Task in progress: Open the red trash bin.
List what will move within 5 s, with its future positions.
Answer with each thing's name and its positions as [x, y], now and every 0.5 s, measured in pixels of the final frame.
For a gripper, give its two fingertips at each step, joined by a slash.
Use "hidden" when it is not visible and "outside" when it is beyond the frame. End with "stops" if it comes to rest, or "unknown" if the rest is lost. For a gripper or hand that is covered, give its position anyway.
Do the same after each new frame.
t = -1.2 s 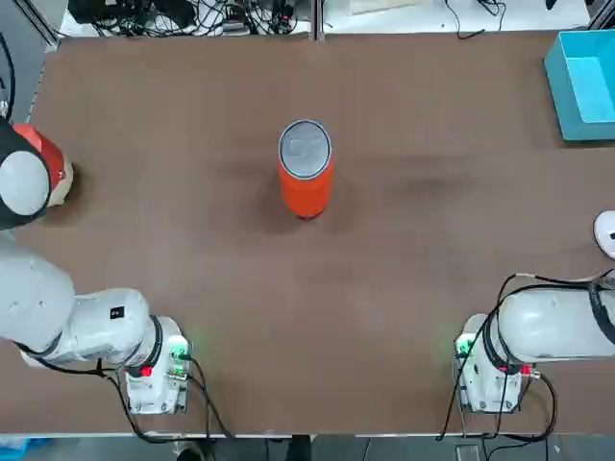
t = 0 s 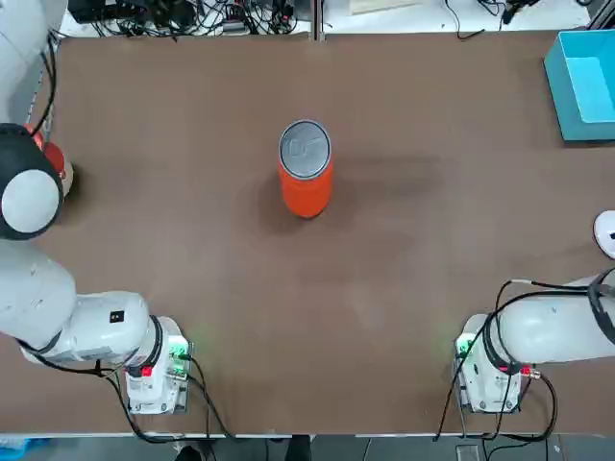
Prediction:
grey swing lid of red trash bin: [305, 149] [305, 149] [305, 149] [305, 149] [305, 149] [304, 150] [304, 150] [302, 148] [297, 142] stops
left gripper: outside outside outside [276, 132]/[280, 132] [276, 137]/[280, 137] [276, 138]/[281, 138] [276, 138]/[281, 138] [275, 136]/[280, 136] [274, 129]/[278, 129] [246, 84]/[249, 84] outside
right gripper: [504, 23]/[507, 24] [450, 58]/[454, 59] [397, 93]/[401, 93] [344, 128]/[348, 128] [330, 146]/[333, 146] [321, 156]/[325, 156] [318, 159]/[322, 159] [334, 141]/[338, 141] [374, 92]/[379, 93] [450, 40]/[454, 41] outside

